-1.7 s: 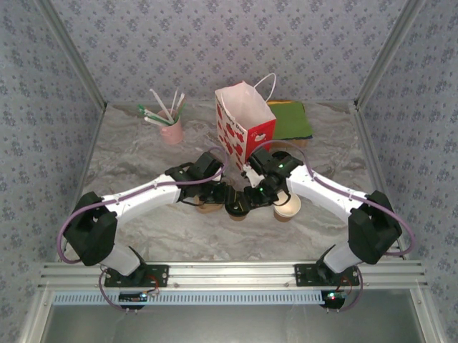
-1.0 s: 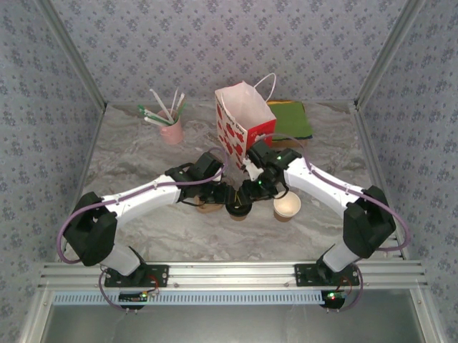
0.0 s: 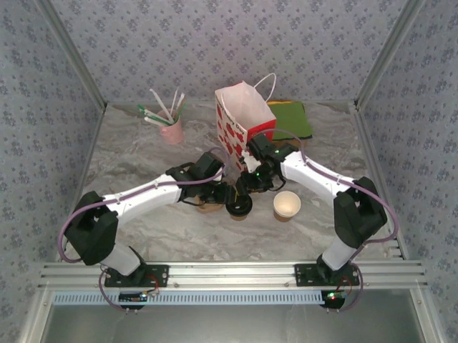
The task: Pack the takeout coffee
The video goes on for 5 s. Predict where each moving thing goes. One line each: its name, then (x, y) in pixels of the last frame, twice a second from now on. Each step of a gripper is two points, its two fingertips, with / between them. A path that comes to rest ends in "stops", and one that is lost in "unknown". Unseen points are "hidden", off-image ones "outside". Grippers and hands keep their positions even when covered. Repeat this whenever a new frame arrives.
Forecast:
robot's left gripper: (226, 200)/(233, 200) (226, 200)/(233, 200) (227, 200)/(234, 200) (227, 200)/(234, 200) (227, 199)/(234, 199) (224, 200)/(234, 200) (218, 192)/(234, 192) (193, 171)/(218, 167) (178, 197)/(197, 191) (181, 203)/(193, 195) (188, 203)/(196, 196)
robot's right gripper: (240, 194)/(247, 193) (239, 194)/(247, 193) (242, 196)/(252, 195) (246, 204)/(253, 203) (246, 203)/(254, 202) (243, 199)/(253, 198) (243, 193)/(257, 191) (253, 175)/(279, 174) (237, 175)/(262, 170) (215, 185)/(228, 180) (216, 189)/(224, 186)

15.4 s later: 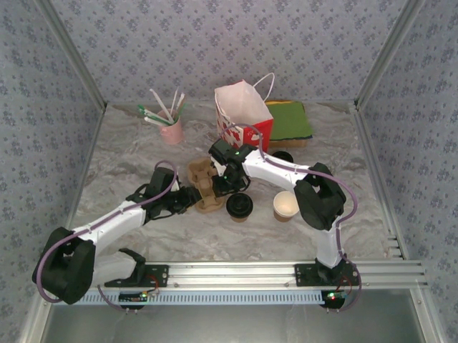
brown pulp cup carrier: (205, 185) (205, 185) (205, 184) (203, 182) (200, 175) (198, 160) (196, 146) (196, 144) stops
robot's left gripper: (196, 202)/(201, 198) (197, 200)/(202, 195) (197, 200)/(200, 198) (195, 197)/(196, 196) (194, 189)/(194, 189) (190, 180)/(191, 179) (189, 164)/(190, 164) (190, 161)/(190, 160) (190, 161)/(191, 160) (189, 161)/(191, 160) (186, 163)/(193, 159)
robot's right gripper: (218, 196)/(223, 195) (217, 196)/(222, 195) (216, 196)/(222, 194) (213, 192)/(222, 190) (207, 179)/(220, 173) (208, 164)/(219, 157) (212, 155)/(222, 154) (211, 156)/(221, 155) (206, 157)/(214, 156) stops

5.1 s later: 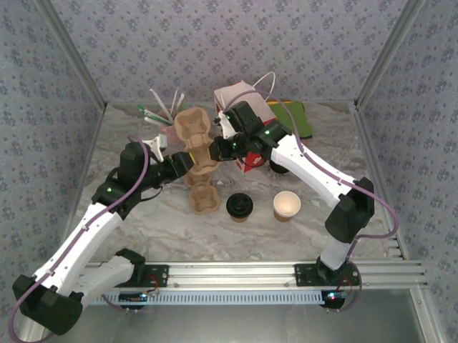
brown pulp cup carrier: (198, 141) (205, 134) (232, 108) (256, 94) (266, 89) (257, 87) (244, 92) (240, 102) (240, 105) (240, 108) (239, 110)
robot's left gripper: (186, 164)/(194, 159) (183, 159)/(192, 153) (180, 138)/(193, 130) (202, 122)/(218, 113) (222, 112)/(238, 107) (225, 117)/(237, 114) (219, 114)/(229, 111) (218, 112)/(225, 110) (219, 115)/(225, 113) (217, 113)/(223, 111) (215, 113)/(222, 111)
robot's right gripper: (211, 155)/(213, 155) (218, 149)/(219, 149) (243, 128)/(244, 128) (269, 115)/(271, 115) (277, 111)/(280, 112) (267, 101)/(270, 101) (258, 107)/(261, 106) (255, 118)/(257, 117) (257, 121)/(260, 120) (257, 123)/(260, 122) (256, 128)/(259, 127)

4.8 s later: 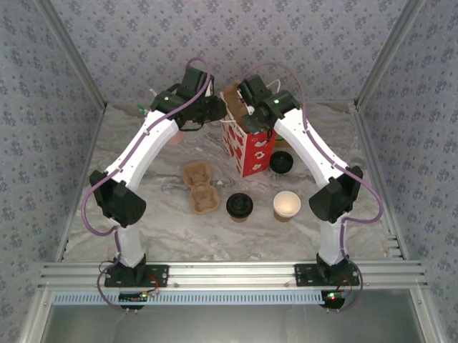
red and white paper bag: (248, 129) (246, 131) (244, 132) (243, 134) (242, 134) (242, 134) (243, 133) (242, 132) (242, 131) (238, 133) (234, 135)
brown pulp cup carrier: (240, 109) (239, 111) (238, 114) (237, 116) (237, 118) (237, 119) (238, 119) (237, 118) (237, 118) (237, 121) (238, 124)
robot's left gripper: (216, 113)/(222, 111) (215, 111)/(222, 110) (217, 115)/(220, 114) (218, 116)/(219, 116) (218, 117)/(219, 117) (219, 116)/(219, 116) (219, 117)/(219, 117) (218, 120)/(218, 120) (219, 120)/(219, 120) (221, 114)/(221, 114) (223, 113)/(223, 113)
robot's right gripper: (257, 123)/(260, 122) (255, 131)/(258, 129) (254, 130)/(256, 129) (249, 133)/(252, 132) (248, 133)/(251, 133) (246, 137)/(249, 137) (248, 135)/(251, 135) (245, 133)/(248, 133) (245, 132)/(249, 133) (245, 134)/(249, 135) (246, 138)/(250, 139)

